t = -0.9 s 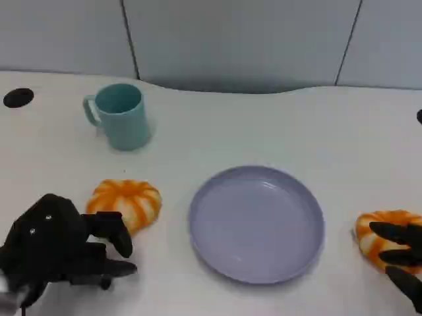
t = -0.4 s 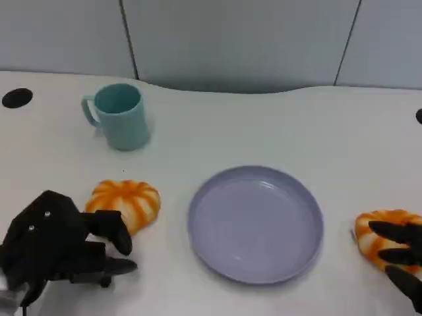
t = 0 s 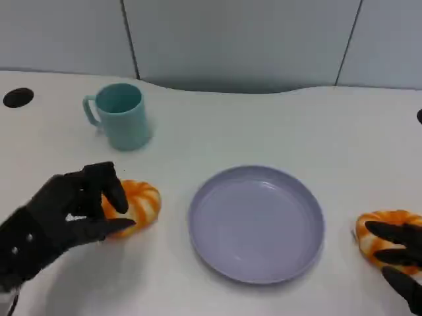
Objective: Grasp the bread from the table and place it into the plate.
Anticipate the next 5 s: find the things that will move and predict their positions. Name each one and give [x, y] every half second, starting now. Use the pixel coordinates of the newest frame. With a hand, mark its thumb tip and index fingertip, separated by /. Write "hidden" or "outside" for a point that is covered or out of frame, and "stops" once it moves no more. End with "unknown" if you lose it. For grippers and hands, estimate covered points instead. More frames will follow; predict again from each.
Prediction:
orange striped bread: [123, 208] [123, 208] [123, 208] [123, 208] [123, 206] [122, 201] [121, 195] [119, 188] [117, 177] [114, 167] [144, 163]
left robot hand: [135, 223]/[124, 212] [134, 232]/[154, 194] [129, 216]/[169, 159] [128, 213]/[155, 161] [128, 210]/[146, 163] [128, 207]/[146, 166] [128, 204]/[146, 169] [130, 196]/[144, 168] [133, 180]/[136, 159] [137, 164]/[129, 150] [165, 161]/[155, 147]
right robot hand: [382, 269]/[365, 224] [372, 268]/[356, 223] [371, 268]/[355, 222] [373, 269]/[357, 224] [376, 270]/[359, 224] [379, 269]/[363, 223] [382, 268]/[366, 221] [384, 267]/[368, 219] [383, 265]/[367, 218] stops

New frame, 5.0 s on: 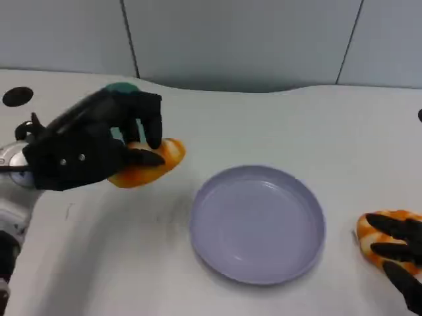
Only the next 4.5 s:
orange striped bread: [144, 163] [206, 180] [239, 207] [235, 223] [229, 230] [224, 231] [232, 230] stops
left robot hand: [165, 161]/[155, 147] [224, 184]/[218, 167] [258, 217]/[255, 199] [241, 229]/[276, 202] [228, 220]/[281, 179] [217, 198]/[274, 139] [145, 207]/[180, 137] [128, 235]/[134, 207] [134, 250]/[129, 237] [140, 261]/[130, 252]
right robot hand: [382, 263]/[366, 216] [380, 263]/[365, 217] [376, 266]/[361, 221] [373, 266]/[360, 219] [373, 266]/[359, 219] [373, 267]/[359, 219] [378, 265]/[366, 220] [380, 265]/[367, 219] [383, 263]/[370, 219] [387, 262]/[373, 219]

